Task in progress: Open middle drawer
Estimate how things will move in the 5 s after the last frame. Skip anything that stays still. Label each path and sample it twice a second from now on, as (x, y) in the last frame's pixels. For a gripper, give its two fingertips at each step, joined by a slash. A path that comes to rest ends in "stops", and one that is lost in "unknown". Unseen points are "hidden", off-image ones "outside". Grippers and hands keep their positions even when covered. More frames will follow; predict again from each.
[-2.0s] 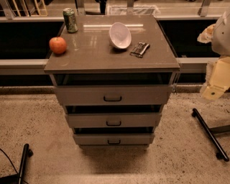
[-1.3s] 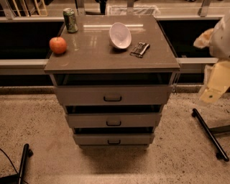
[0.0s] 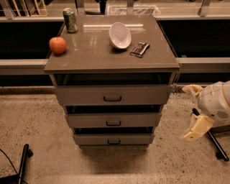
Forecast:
robot gripper: (183, 89)/(183, 138) (171, 97)/(171, 144) (159, 105)/(159, 150) (154, 106)/(155, 147) (150, 107)/(152, 144) (147, 108)/(149, 142) (149, 109)/(150, 141) (145, 109)/(146, 137) (143, 111)/(143, 134) (142, 112)/(142, 133) (141, 115)/(142, 135)

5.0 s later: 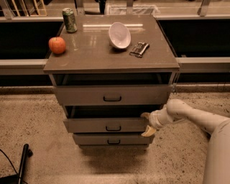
grey drawer with black handle: (113, 120) (113, 122) (113, 122) (113, 122) (113, 122) (113, 122) (113, 122) (113, 123) (113, 125) stops
robot gripper: (141, 115)/(142, 135) (139, 130)/(143, 148) (143, 135)/(150, 162) (143, 126)/(150, 163) (138, 117)/(142, 153) (135, 116)/(137, 147) (135, 120)/(135, 141) (135, 122)/(134, 135) (135, 128)/(135, 135) (136, 126)/(136, 139) (137, 116)/(138, 146)

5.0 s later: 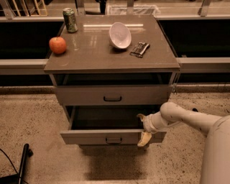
grey drawer with black handle: (113, 125) (113, 125) (113, 125) (113, 128) (113, 132) (113, 132) stops
robot gripper: (137, 116)/(138, 146) (137, 117)/(139, 147) (138, 127)/(138, 149) (139, 133)/(140, 151) (140, 140)/(141, 152) (141, 142)/(142, 151) (140, 138)/(141, 142) (140, 129)/(141, 132) (140, 132)/(141, 134) (138, 137)/(139, 139) (137, 141)/(138, 143)

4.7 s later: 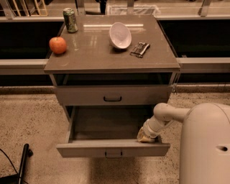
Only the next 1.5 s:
robot gripper: (137, 139)/(138, 141) (137, 141)/(138, 144) (137, 143)/(138, 146) (137, 141)/(138, 144)

